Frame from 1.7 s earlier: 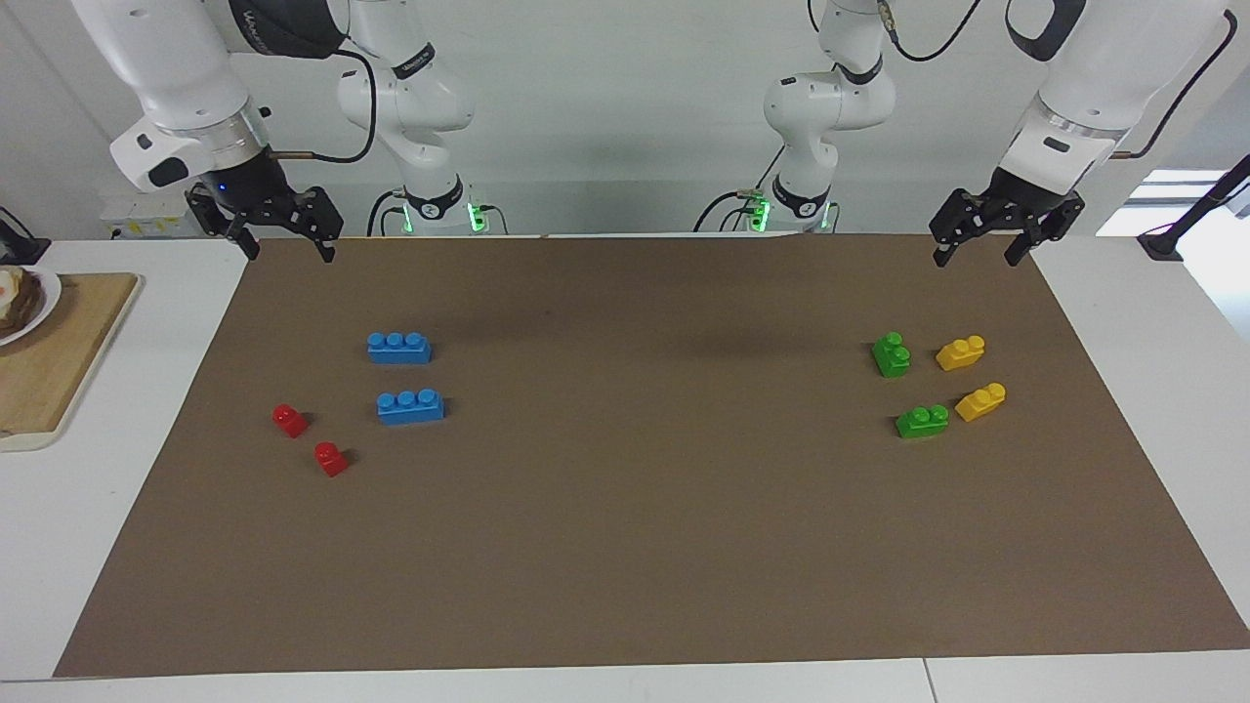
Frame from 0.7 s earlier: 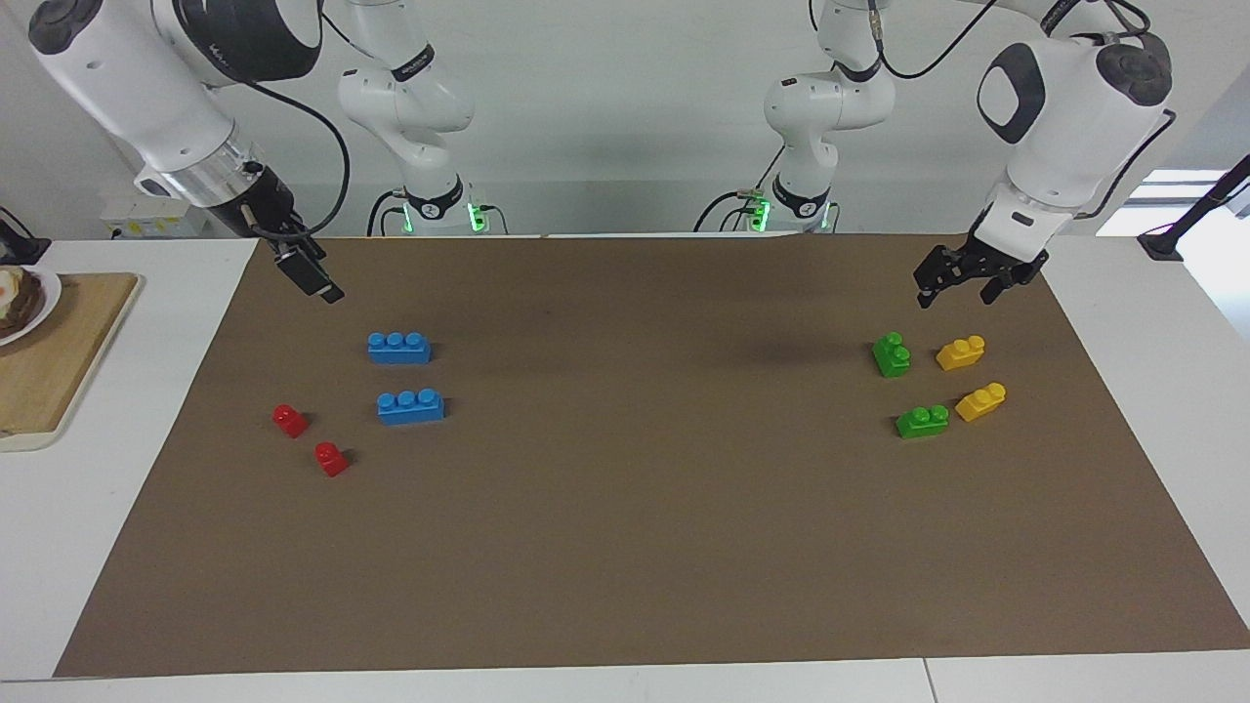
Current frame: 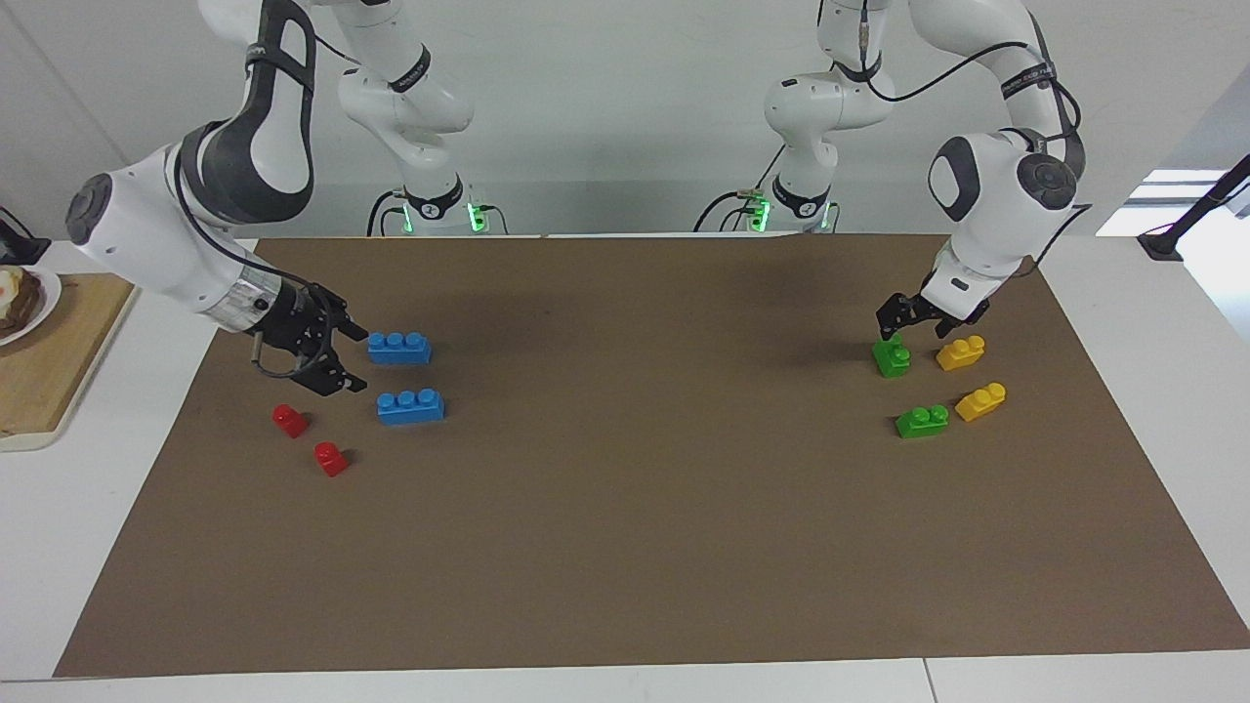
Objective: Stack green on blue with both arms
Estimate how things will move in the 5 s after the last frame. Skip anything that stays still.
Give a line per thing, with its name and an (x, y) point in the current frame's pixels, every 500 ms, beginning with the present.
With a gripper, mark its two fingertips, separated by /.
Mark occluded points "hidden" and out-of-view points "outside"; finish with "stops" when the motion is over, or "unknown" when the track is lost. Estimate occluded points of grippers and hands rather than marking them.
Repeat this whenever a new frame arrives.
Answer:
blue toy brick: (410, 406) (410, 406) (410, 406) (410, 406) (410, 406) (411, 403) (443, 375) (548, 344) (624, 356) (642, 380) (650, 384)
green toy brick: (891, 353) (891, 353) (891, 353) (891, 353) (891, 355) (891, 357) (903, 355) (900, 350) (864, 348) (814, 353) (775, 361)
robot's left gripper: (888, 337)/(939, 334) (877, 348)/(927, 346) (874, 351)/(922, 350) (870, 353)/(914, 353) (876, 356)/(906, 355) (882, 357)/(899, 356) (892, 356)/(910, 355) (902, 349)/(919, 344) (857, 352)/(870, 342) (808, 361)/(815, 347) (776, 375)/(776, 359)
robot's right gripper: (363, 339)/(362, 386) (379, 363)/(375, 409) (385, 370)/(383, 413) (388, 381)/(387, 423) (392, 387)/(390, 429) (397, 399)/(398, 420) (413, 384)/(413, 402) (532, 336)/(534, 353) (615, 353)/(616, 369) (623, 381)/(622, 397) (636, 381)/(636, 396)

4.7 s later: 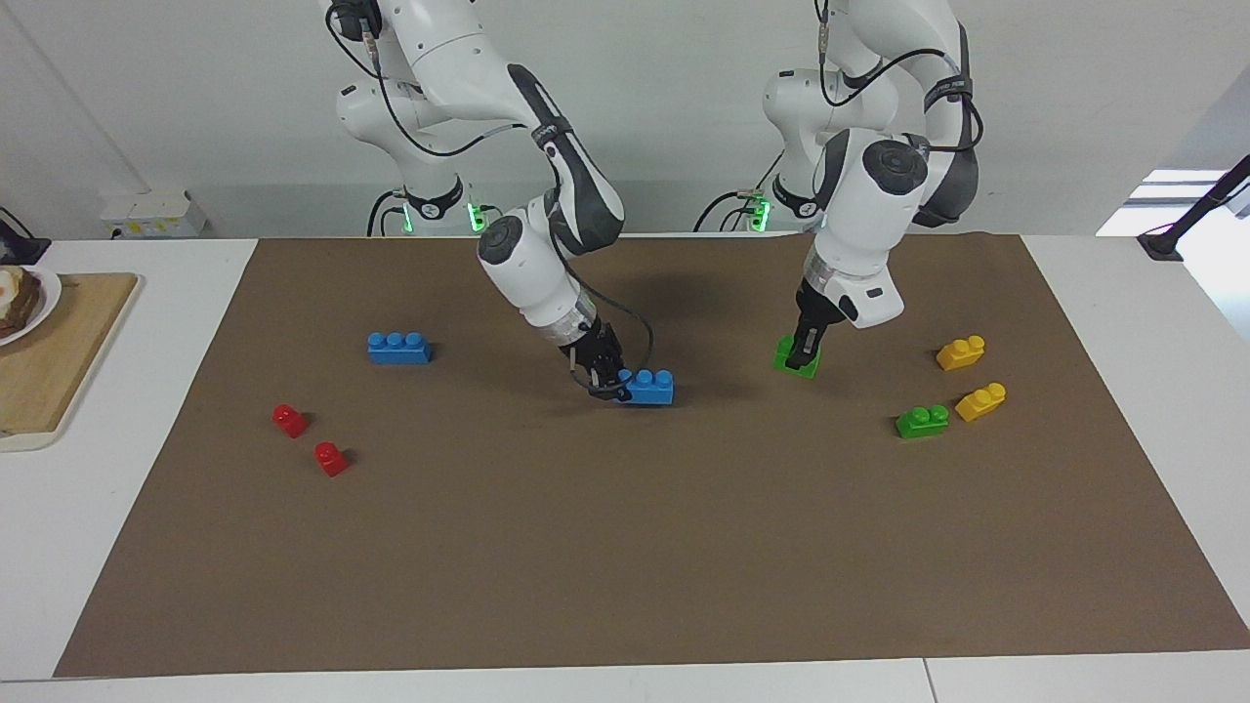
green toy brick: (797, 355) (763, 363) (707, 356) (689, 369) (672, 375) (668, 373) stops
robot's left gripper: (795, 366)/(799, 351) (765, 373)/(762, 358) (706, 366)/(704, 350) (691, 380)/(687, 364) (675, 386)/(669, 370) (669, 385)/(663, 369) (671, 384)/(666, 368) (663, 373)/(659, 357) (663, 378)/(659, 362) (690, 390)/(679, 348) (804, 368)/(800, 321)
robot's right gripper: (628, 383)/(627, 398) (636, 380)/(637, 395) (636, 380)/(638, 395) (636, 381)/(638, 395) (636, 381)/(637, 395) (635, 381)/(637, 395) (635, 381)/(637, 395) (635, 381)/(637, 395) (635, 381)/(637, 395) (623, 373)/(626, 408) (607, 373)/(606, 412)

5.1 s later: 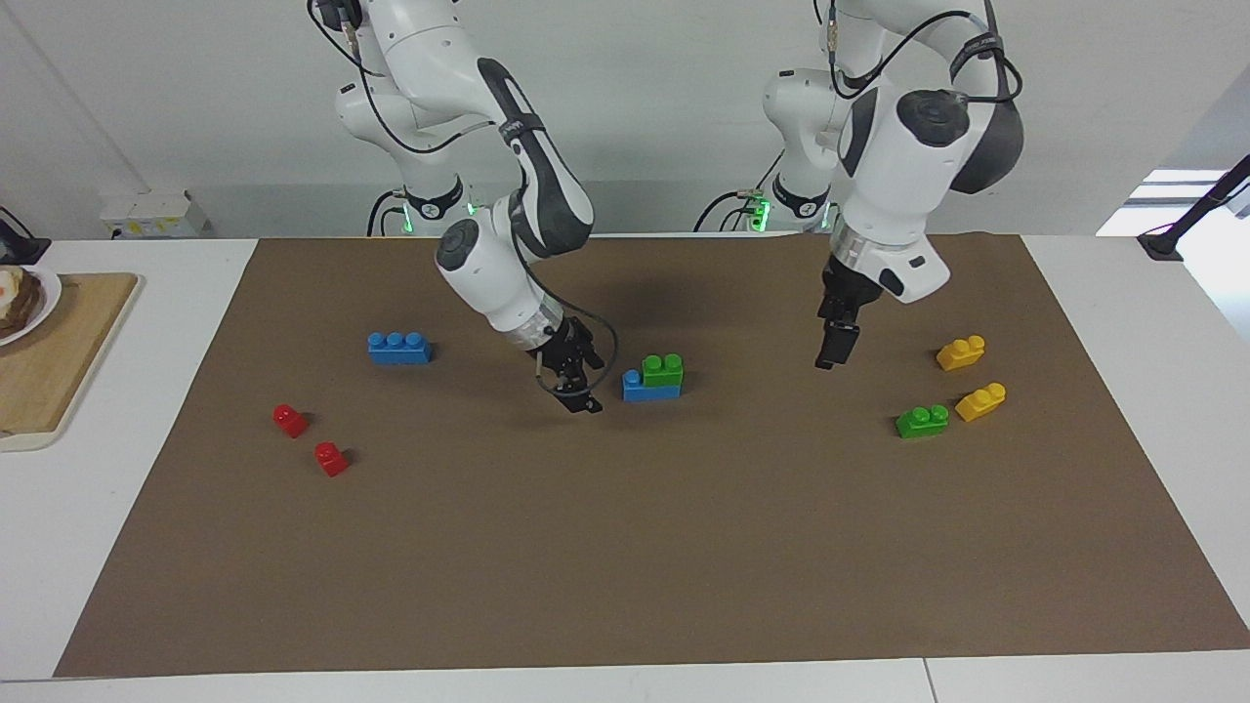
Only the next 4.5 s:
robot's left gripper: (828, 365)/(829, 319) (902, 342)/(924, 304) (904, 297)/(958, 282) (889, 298)/(943, 284) (884, 291)/(939, 279) (890, 299)/(945, 288) (905, 294)/(962, 285) (918, 291)/(977, 282) stops
robot's right gripper: (598, 369)/(596, 409) (520, 349)/(525, 393) (416, 347)/(457, 369) (324, 326)/(388, 332) (282, 296)/(349, 298) (273, 290)/(341, 293) stops

